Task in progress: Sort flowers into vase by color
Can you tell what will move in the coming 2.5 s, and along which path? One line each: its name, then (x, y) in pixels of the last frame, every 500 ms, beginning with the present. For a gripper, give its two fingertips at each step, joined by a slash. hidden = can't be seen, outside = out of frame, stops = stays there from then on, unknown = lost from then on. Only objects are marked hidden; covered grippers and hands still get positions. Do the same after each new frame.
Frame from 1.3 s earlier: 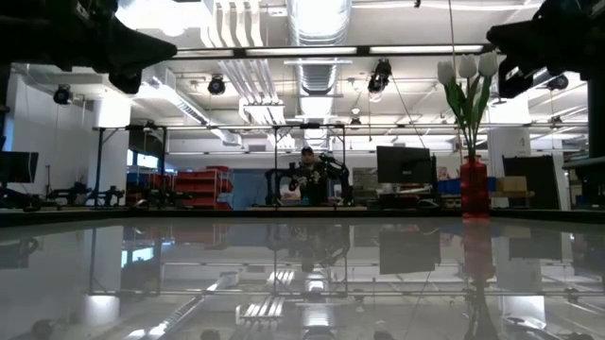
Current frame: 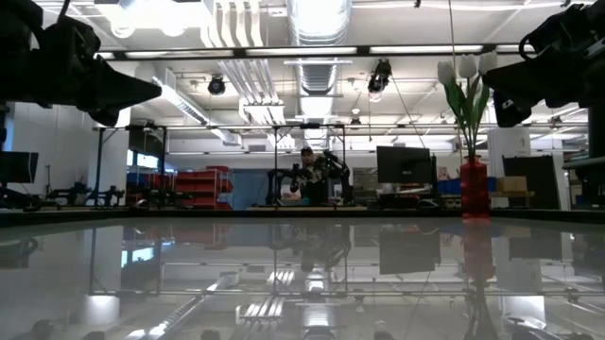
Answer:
robot's left gripper: (160, 94)/(160, 94) (161, 98)/(161, 98) (162, 103)/(162, 103) (163, 108)/(163, 108) (164, 115)/(164, 115) (164, 119)/(164, 119)

